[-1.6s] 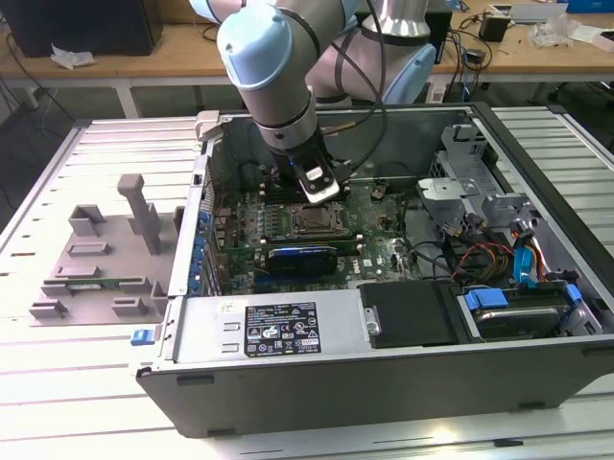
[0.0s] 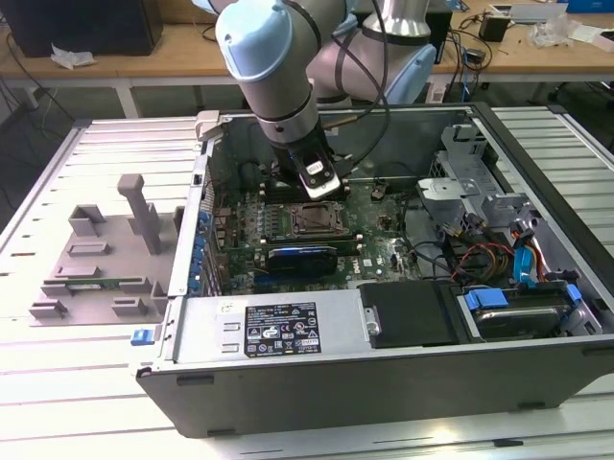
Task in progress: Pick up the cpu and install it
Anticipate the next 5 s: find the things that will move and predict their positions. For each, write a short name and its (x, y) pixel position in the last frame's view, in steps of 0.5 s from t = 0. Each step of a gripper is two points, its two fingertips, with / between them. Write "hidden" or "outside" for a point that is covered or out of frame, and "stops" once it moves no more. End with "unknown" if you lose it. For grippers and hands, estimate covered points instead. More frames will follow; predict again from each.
gripper: (322, 197)/(322, 197) (323, 203)/(323, 203) (324, 211)/(324, 211) (325, 217)/(324, 217) (326, 207)/(325, 207) (325, 205)/(325, 205) (317, 207)/(317, 207) (307, 209)/(307, 209) (306, 209)/(306, 209) (315, 209)/(315, 209) (316, 203)/(316, 203)

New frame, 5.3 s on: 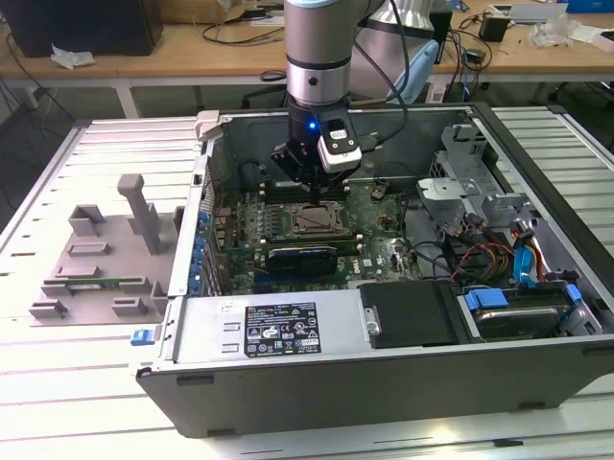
gripper: (316, 203)/(316, 202) (316, 202)/(316, 202) (316, 202)/(316, 202) (316, 204)/(316, 204) (317, 207)/(316, 207) (317, 210)/(317, 210) (318, 215)/(317, 215) (318, 220)/(318, 220) stops

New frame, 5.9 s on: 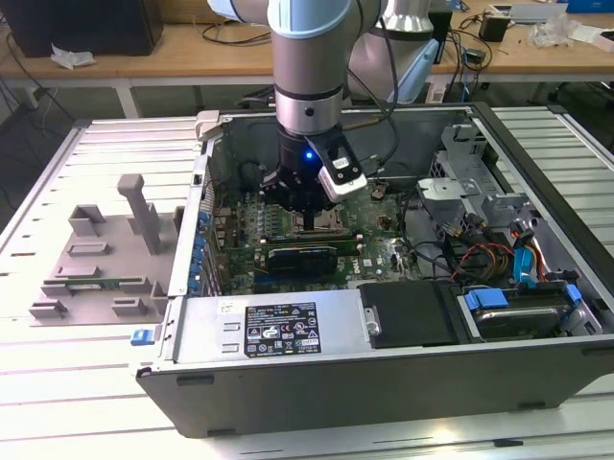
gripper: (309, 227)/(309, 227) (309, 228)/(308, 228) (308, 228)/(307, 228) (306, 229)/(305, 229) (305, 230)/(304, 230) (305, 231)/(304, 231) (303, 232)/(303, 232) (300, 233)/(299, 233) (298, 234)/(298, 234) stops

